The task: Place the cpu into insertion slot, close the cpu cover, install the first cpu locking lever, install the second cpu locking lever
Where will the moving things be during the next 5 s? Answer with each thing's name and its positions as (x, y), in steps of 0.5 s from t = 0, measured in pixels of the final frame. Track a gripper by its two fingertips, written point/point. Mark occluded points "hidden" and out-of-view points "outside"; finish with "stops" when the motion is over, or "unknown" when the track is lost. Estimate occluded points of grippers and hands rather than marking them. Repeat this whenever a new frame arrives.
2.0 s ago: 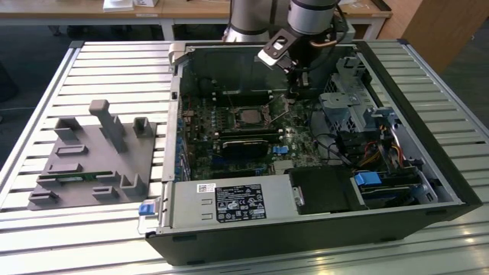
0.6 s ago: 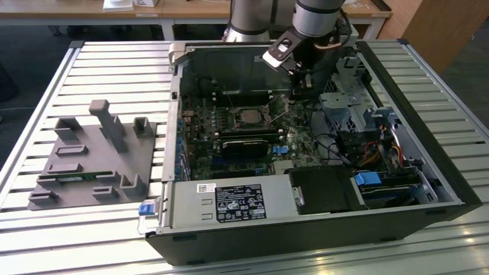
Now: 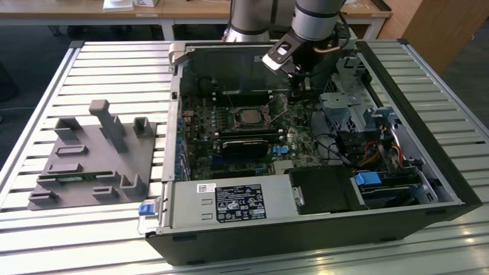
gripper: (292, 101)/(292, 101) (291, 101)/(291, 101) (291, 101)/(291, 101) (290, 101)/(290, 101) (290, 101)/(289, 101) (287, 101)/(287, 101) (285, 101)/(285, 101) stops

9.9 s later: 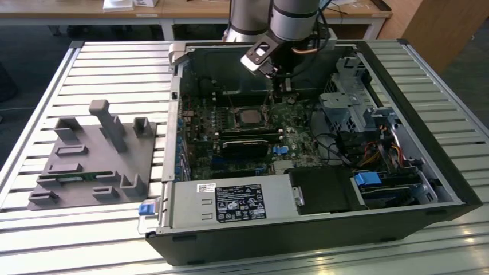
metal cpu locking lever: (271, 111) (271, 111) (270, 111) (270, 110) (269, 110) (268, 110) (267, 110) (265, 111) (264, 112) stops
gripper: (276, 102)/(276, 102) (275, 102)/(275, 102) (275, 102)/(275, 102) (274, 102)/(274, 102) (273, 102)/(273, 102) (272, 102)/(272, 102) (271, 102)/(271, 102) (267, 103)/(267, 103) (264, 106)/(264, 106) (260, 109)/(260, 109) (256, 110)/(256, 110)

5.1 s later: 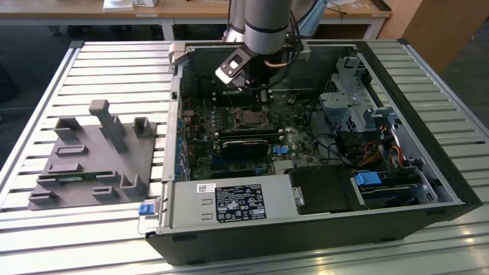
metal cpu locking lever: (260, 113) (258, 115) (256, 117) (254, 118) (253, 120) stops
gripper: (256, 110)/(256, 110) (252, 111)/(252, 111) (247, 112)/(247, 112) (246, 113)/(246, 113) (244, 114)/(244, 114) (243, 115)/(243, 115) (243, 115)/(243, 115) (244, 115)/(244, 115) (247, 115)/(247, 115) (247, 111)/(247, 111) (247, 109)/(247, 109)

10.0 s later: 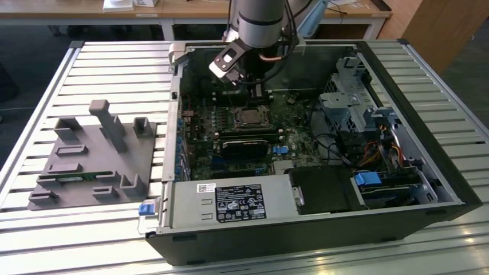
gripper: (252, 106)/(252, 106) (252, 106)/(252, 105) (252, 104)/(252, 104) (253, 99)/(253, 99) (253, 95)/(253, 95) stops

